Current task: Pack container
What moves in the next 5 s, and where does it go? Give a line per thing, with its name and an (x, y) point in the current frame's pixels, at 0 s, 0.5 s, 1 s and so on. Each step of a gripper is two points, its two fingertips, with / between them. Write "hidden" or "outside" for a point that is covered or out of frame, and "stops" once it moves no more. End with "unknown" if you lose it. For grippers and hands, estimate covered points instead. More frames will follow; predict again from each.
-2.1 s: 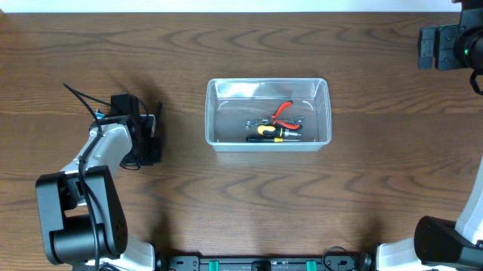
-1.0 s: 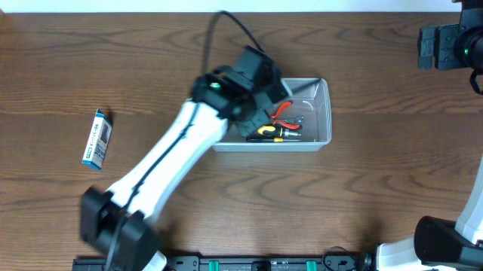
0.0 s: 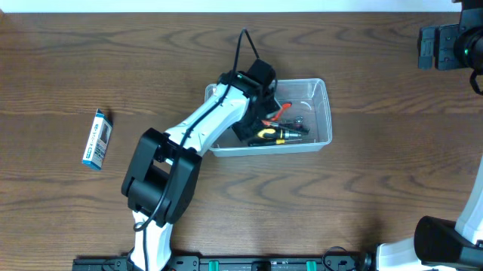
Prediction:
blue and white box: (97, 139) hidden (97, 139) (97, 139) (97, 139) (97, 139) (97, 140) (96, 140) (98, 136) (131, 110) (201, 91)
robot's left gripper: (239, 122)/(248, 135) (201, 74)/(231, 101) (72, 101)/(118, 106) (76, 123)/(113, 126) (84, 137)/(117, 138) (88, 140)/(120, 140) (95, 140)/(113, 141) (101, 141)/(108, 141) (103, 141)/(106, 141) (111, 90)/(116, 90) (244, 79)/(246, 83)
robot's right gripper: (419, 43)/(476, 36) (420, 43)/(476, 36) (420, 42)/(476, 36) (425, 46)/(481, 40) (427, 47)/outside (427, 47)/outside (426, 50)/outside stops

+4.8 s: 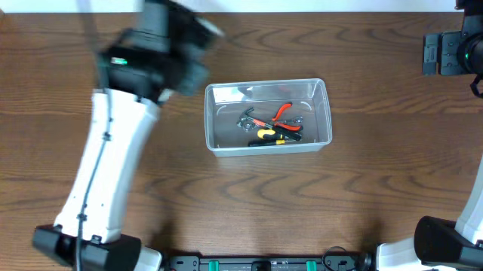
blue and white box: (177, 78) (236, 110) (257, 130) (263, 130) stops
robot's left gripper: (191, 65)/(195, 69) (267, 109)/(269, 113) (267, 120)/(273, 132) (260, 111)/(267, 125) (228, 69)/(254, 96) (128, 41)/(170, 47) (131, 67)/(173, 72) (128, 116)/(174, 122) (114, 163)/(161, 166) stops
robot's right gripper: (427, 51)/outside (425, 52)/(481, 48) (425, 52)/(481, 48) (425, 53)/(481, 49) (395, 52)/(445, 45) (339, 36)/(377, 27) (350, 53)/(391, 47) (354, 106)/(397, 102) (355, 168)/(398, 166) (355, 179)/(398, 178) (357, 186)/(401, 185)

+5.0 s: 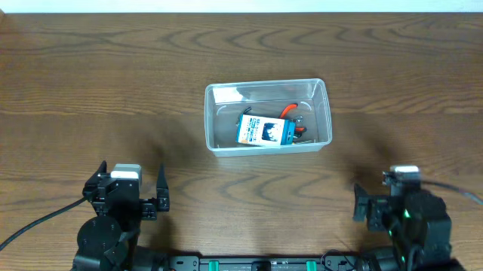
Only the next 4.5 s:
robot's left gripper: (113, 163)/(161, 166) (113, 163)/(161, 166) (114, 163)/(161, 166) (113, 163)/(161, 166) (113, 163)/(161, 166) (119, 176)/(163, 178) (132, 150)/(173, 151) (135, 152)/(175, 154) stops
robot's right gripper: (357, 186)/(401, 185) (352, 158)/(395, 155) (339, 157)/(380, 149) stops

